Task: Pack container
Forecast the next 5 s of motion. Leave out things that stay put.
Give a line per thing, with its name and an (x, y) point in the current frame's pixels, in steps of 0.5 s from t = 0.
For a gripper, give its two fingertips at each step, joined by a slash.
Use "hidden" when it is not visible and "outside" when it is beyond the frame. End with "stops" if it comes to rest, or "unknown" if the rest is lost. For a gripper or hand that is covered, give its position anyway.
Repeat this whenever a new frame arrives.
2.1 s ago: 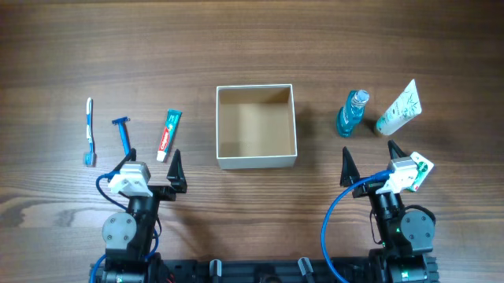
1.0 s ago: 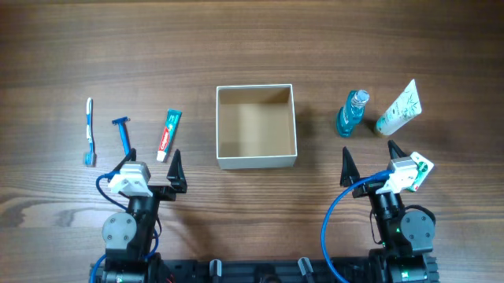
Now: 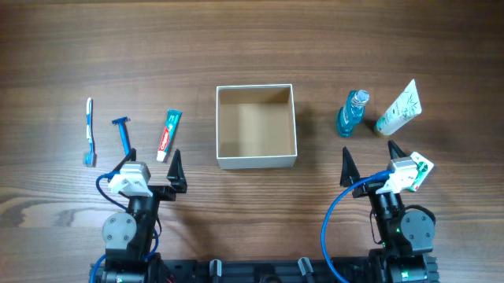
blue mouthwash bottle: (351, 113) (351, 113) (351, 113) (351, 113) (351, 113) (351, 113) (351, 113) (351, 113) (350, 113) (344, 104) (287, 96)
robot's left gripper: (135, 150)/(176, 151) (135, 150)/(176, 151) (135, 150)/(176, 151) (135, 150)/(176, 151) (136, 150)/(176, 150) (126, 133)/(170, 129) (141, 125)/(182, 119) (144, 128)/(184, 121) (144, 129)/(184, 122) (144, 129)/(184, 122) (113, 142)/(154, 127)
robot's right gripper: (347, 148)/(388, 142) (347, 148)/(388, 142) (347, 148)/(388, 142) (347, 148)/(388, 142) (345, 148)/(384, 143) (348, 125)/(389, 124) (342, 98)/(383, 102) (334, 102)/(372, 107) (346, 104)/(360, 106) (346, 103)/(360, 105) (272, 77)/(289, 76)

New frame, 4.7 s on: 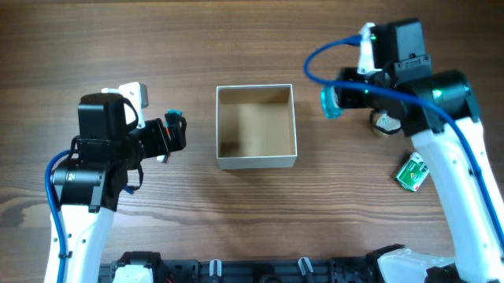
blue mouthwash bottle: (340, 97) (252, 94) (243, 99) (234, 104) (230, 105) stops
white leaf-print tube: (400, 111) (400, 111) (400, 111) (400, 111) (400, 111) (400, 111) (400, 110) (396, 109) (346, 85) (285, 86) (266, 93)
robot's left gripper: (143, 129)/(183, 122) (99, 146)/(142, 129) (94, 147)/(137, 129) stops
robot's right gripper: (335, 83)/(352, 83) (246, 81)/(262, 80) (235, 93)/(249, 92) (226, 92)/(249, 92) (241, 78)/(277, 78) (409, 76)/(458, 93) (388, 98)/(426, 105) (405, 96)/(407, 97) (384, 86)/(387, 86) (278, 76)/(281, 75) (265, 79)/(273, 79)

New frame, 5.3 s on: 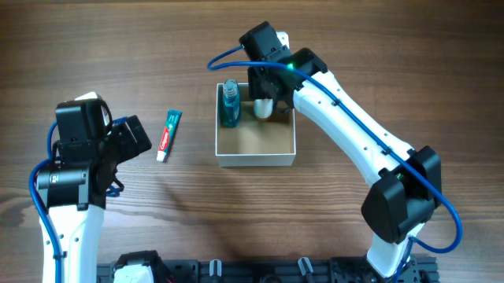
green and white soap box: hidden hidden (414, 171) (414, 171) (414, 171) (412, 171) (412, 136) (375, 126) (328, 125) (280, 123) (265, 127)
robot's right gripper: (259, 84)/(285, 83) (357, 59)/(401, 80) (428, 133)/(455, 168) (403, 154)/(429, 184) (400, 157)/(428, 183) (406, 162)/(421, 177) (407, 139)/(422, 152) (299, 104)/(320, 95) (274, 113)/(294, 115) (273, 111)/(297, 116) (288, 105)/(319, 114)

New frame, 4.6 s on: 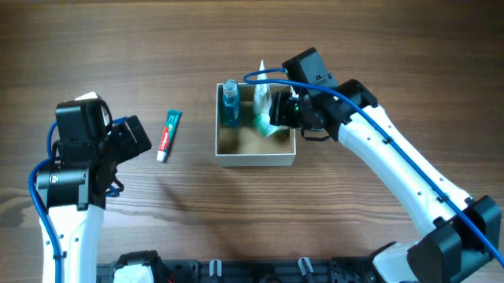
green and white soap box: (271, 123) (263, 128) (256, 134) (248, 140) stops
teal and red toothpaste tube: (169, 135) (169, 135) (169, 135) (169, 135) (169, 135) (169, 136) (167, 121) hidden (261, 145) (263, 149) (264, 152)
robot's left gripper: (94, 147)/(137, 130) (94, 147)/(137, 130) (131, 140)/(169, 130) (152, 145)/(187, 143) (152, 139)/(187, 139) (164, 141)/(174, 141) (167, 143)/(168, 143) (234, 109)/(234, 109) (256, 134)/(257, 138) (214, 99)/(243, 130) (80, 116)/(121, 103)
robot's right gripper: (273, 113)/(299, 117) (310, 93)/(347, 109) (364, 96)/(402, 119) (361, 99)/(399, 122) (361, 102)/(400, 124) (361, 103)/(400, 124) (374, 99)/(411, 124) (392, 99)/(427, 125) (392, 100)/(427, 125) stops

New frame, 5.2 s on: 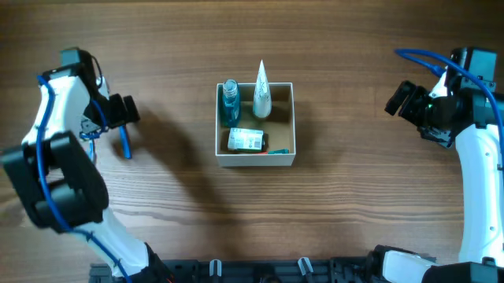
blue razor: (124, 137) (124, 137) (126, 137) (128, 138) hidden (277, 130) (279, 133) stops
robot's left gripper: (100, 135)/(135, 121) (115, 139)/(140, 129) (128, 139)/(132, 137) (131, 125)/(132, 125) (233, 105)/(233, 105) (260, 126)/(260, 127) (246, 114)/(254, 134) (80, 84)/(129, 87) (62, 123)/(99, 108) (78, 134)/(111, 120) (81, 136)/(111, 123)

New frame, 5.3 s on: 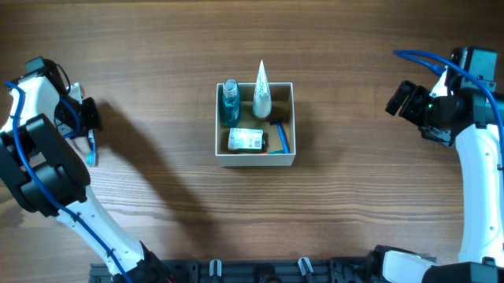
blue and white toothbrush: (90, 133) (94, 132) (131, 104) (187, 88) (236, 117) (259, 139) (262, 145) stops
robot's left gripper: (91, 133)/(103, 128) (100, 130)/(100, 130) (100, 109)/(101, 109) (227, 104)/(227, 104) (264, 125)/(264, 125) (251, 116)/(255, 140) (187, 71)/(224, 102) (120, 65)/(168, 70) (98, 133)/(153, 137) (108, 171)/(159, 171) (113, 186)/(162, 186)
robot's right gripper: (391, 104)/(428, 127) (391, 104)/(428, 127) (392, 103)/(428, 127) (404, 99)/(432, 131) (403, 100)/(432, 132) (402, 102)/(432, 132) (381, 92)/(418, 111) (343, 68)/(385, 69) (371, 110)/(421, 112) (359, 152)/(403, 153) (358, 152)/(402, 153)

